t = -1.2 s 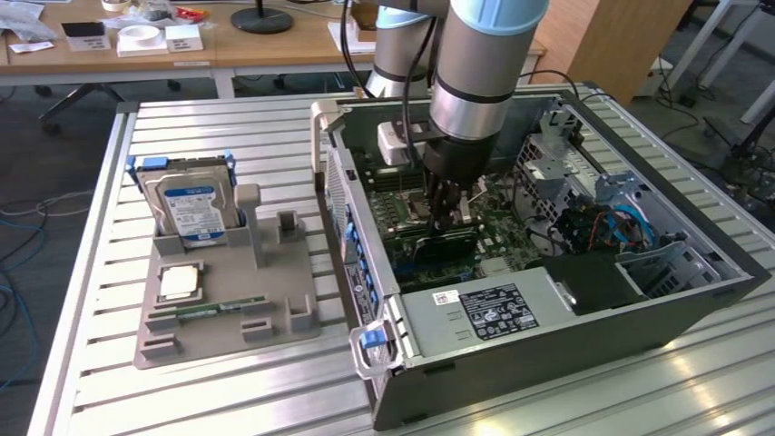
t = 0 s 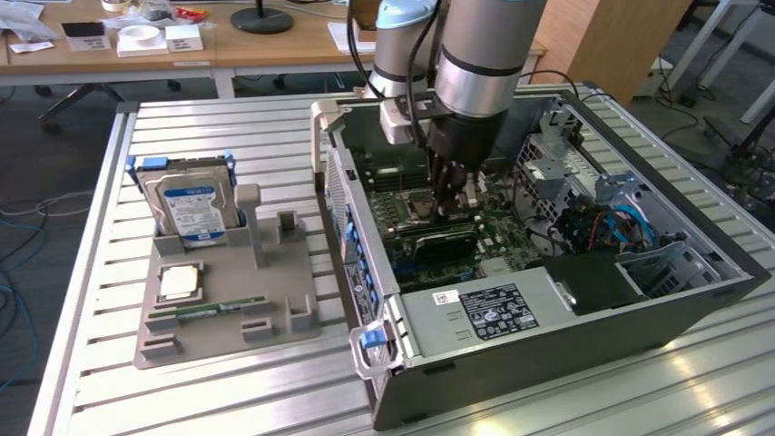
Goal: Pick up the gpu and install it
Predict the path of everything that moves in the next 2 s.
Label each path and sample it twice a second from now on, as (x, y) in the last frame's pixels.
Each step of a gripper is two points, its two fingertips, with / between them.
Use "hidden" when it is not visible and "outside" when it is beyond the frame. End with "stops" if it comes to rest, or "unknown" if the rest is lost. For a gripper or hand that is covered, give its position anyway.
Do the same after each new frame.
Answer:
gripper: (438, 219)/(438, 220) (440, 211)/(440, 212) (442, 203)/(443, 203) (446, 190)/(446, 190) (446, 189)/(446, 190)

